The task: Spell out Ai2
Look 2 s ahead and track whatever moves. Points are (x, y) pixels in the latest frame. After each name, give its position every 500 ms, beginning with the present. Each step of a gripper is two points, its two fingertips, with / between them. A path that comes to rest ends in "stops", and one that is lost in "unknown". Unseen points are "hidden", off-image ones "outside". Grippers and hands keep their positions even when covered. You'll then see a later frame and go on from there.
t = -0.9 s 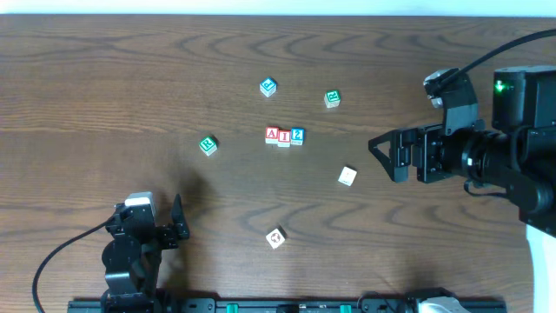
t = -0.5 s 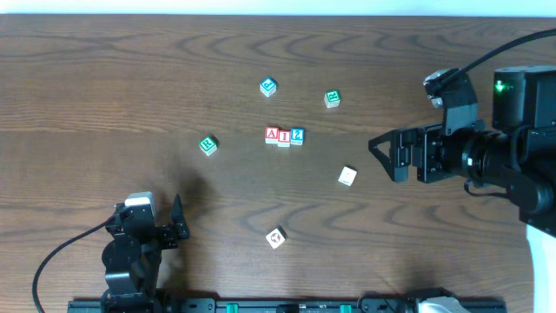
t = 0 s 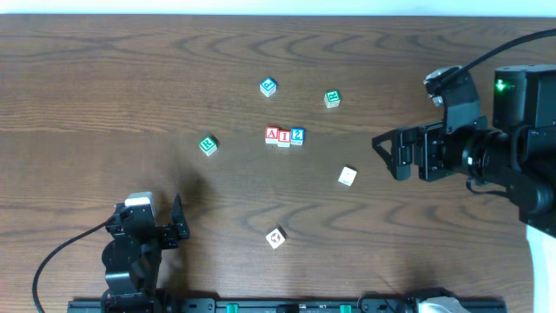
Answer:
robot's right gripper: (375, 143)/(424, 130) (390, 214)/(444, 179) (363, 236)/(403, 207) (355, 241)/(392, 217) (353, 237)/(390, 219)

